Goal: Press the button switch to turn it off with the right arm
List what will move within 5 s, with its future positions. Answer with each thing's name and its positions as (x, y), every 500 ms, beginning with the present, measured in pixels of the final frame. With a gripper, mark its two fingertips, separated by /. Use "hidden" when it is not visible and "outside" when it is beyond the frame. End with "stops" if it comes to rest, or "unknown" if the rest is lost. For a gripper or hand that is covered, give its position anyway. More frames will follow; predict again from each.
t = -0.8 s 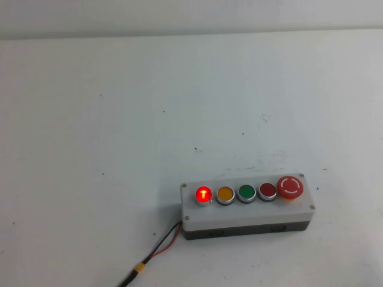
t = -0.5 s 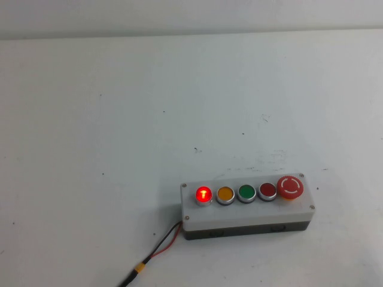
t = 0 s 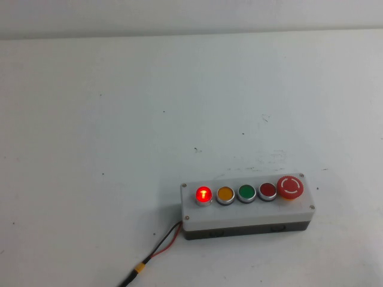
robot's right gripper: outside outside outside outside (365, 189)/(365, 189) (225, 187)/(225, 187) (200, 191)/(200, 191) (200, 192)/(200, 192) (200, 195)/(200, 195) (208, 147)/(208, 147) (275, 192)/(275, 192)

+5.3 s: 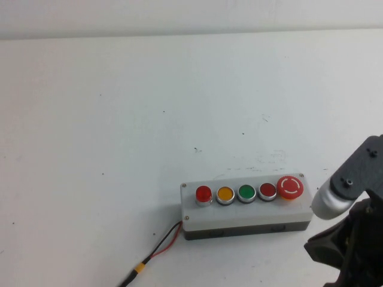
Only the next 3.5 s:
robot's right gripper: (312, 245)/(312, 245) (325, 208)/(325, 208) outside outside outside outside outside outside

